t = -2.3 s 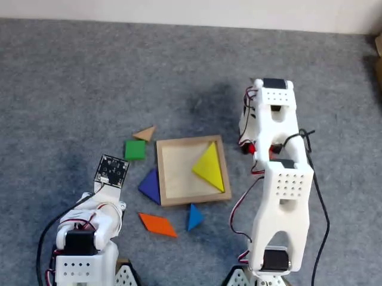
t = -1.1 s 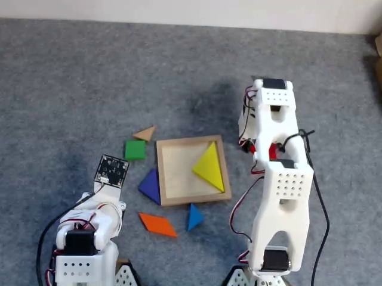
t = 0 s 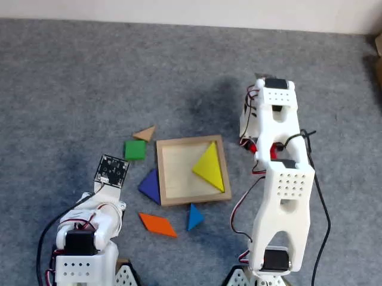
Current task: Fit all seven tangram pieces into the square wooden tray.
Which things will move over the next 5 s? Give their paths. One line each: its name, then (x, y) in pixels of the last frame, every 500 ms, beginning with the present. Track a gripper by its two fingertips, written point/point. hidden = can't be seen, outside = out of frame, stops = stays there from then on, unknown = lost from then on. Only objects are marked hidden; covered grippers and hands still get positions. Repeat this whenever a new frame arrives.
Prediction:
large red triangle: (263, 148) (264, 153) (264, 157) stops
right gripper: (248, 148)/(278, 147) (252, 148)/(279, 147) (254, 146)/(282, 147) (251, 144)/(283, 145) (250, 148)/(284, 148) (249, 154)/(283, 153) (247, 160)/(281, 157) (245, 165)/(279, 161) stops

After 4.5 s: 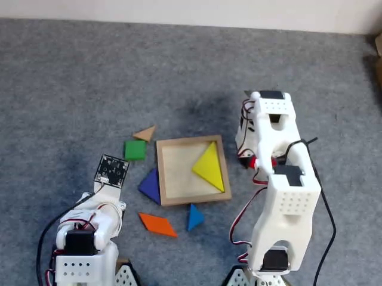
large red triangle: (263, 158) (263, 158) (263, 158) (262, 156) (261, 155) (260, 156) (259, 158) (256, 155) (251, 151) (247, 147) (248, 137)
right gripper: (246, 165)/(279, 161) (246, 165)/(277, 161) (247, 164)/(276, 159) (248, 161)/(274, 157) (246, 158)/(272, 154) (244, 160)/(272, 156) (244, 163)/(270, 158) (246, 160)/(264, 152) (243, 153)/(259, 146) (238, 148)/(254, 141) (240, 137)/(257, 132)

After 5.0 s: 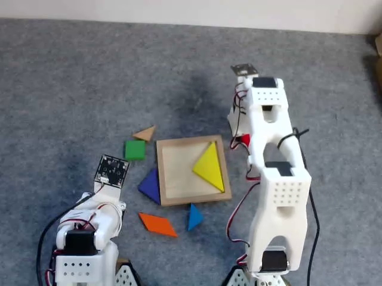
large red triangle: (248, 137) (249, 134) (252, 133) (255, 136) (256, 142) (255, 151) (256, 157) (259, 161) (259, 164) (260, 164) (256, 161)
right gripper: (240, 137)/(257, 132) (241, 134)/(258, 129) (242, 125)/(260, 123) (242, 128)/(262, 126) (241, 140)/(264, 136) (241, 148)/(270, 143) (239, 159)/(270, 150) (235, 171)/(264, 159) (242, 171)/(269, 161) (243, 167)/(267, 158) (237, 166)/(261, 155)

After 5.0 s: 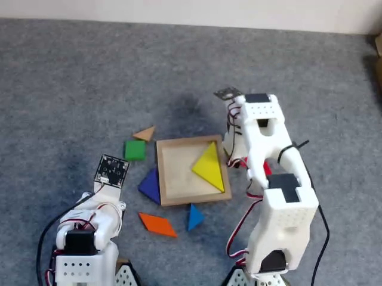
large red triangle: (256, 161) (259, 159) (259, 159) (253, 155) (228, 140) (197, 141) (190, 147) (186, 151) (183, 153) (185, 152) (189, 152)
right gripper: (237, 166)/(261, 155) (244, 163)/(264, 153) (249, 160)/(266, 151) (245, 156)/(260, 147) (223, 146)/(234, 134) (195, 150)/(200, 134) (188, 155)/(193, 138) (185, 159)/(189, 142) (181, 159)/(189, 146) (187, 159)/(199, 149) (197, 154)/(210, 147)

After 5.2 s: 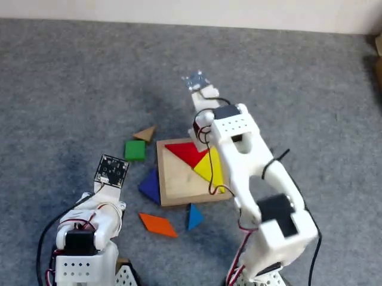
right gripper: (201, 150)/(214, 145) (196, 161)/(211, 157) (190, 191)/(205, 188) (185, 217)/(202, 213) (182, 221)/(201, 218) (181, 225)/(202, 222) (186, 224)/(205, 221) (193, 225)/(210, 216) (195, 224)/(210, 214) (197, 224)/(211, 211) (197, 222)/(209, 208)

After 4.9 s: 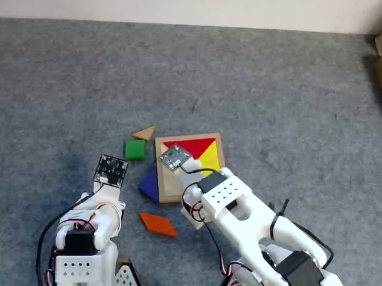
small light blue triangle: hidden hidden hidden (203, 210) hidden hidden (196, 180) hidden hidden hidden hidden
right gripper: (198, 222)/(210, 209) (195, 220)/(207, 206) (198, 217)/(207, 204) (199, 216)/(208, 204) (197, 214)/(205, 202) (196, 191)/(202, 177) (195, 188)/(202, 174) (193, 185)/(201, 172) (191, 182)/(200, 170) (192, 191)/(201, 178) (207, 196)/(215, 181)

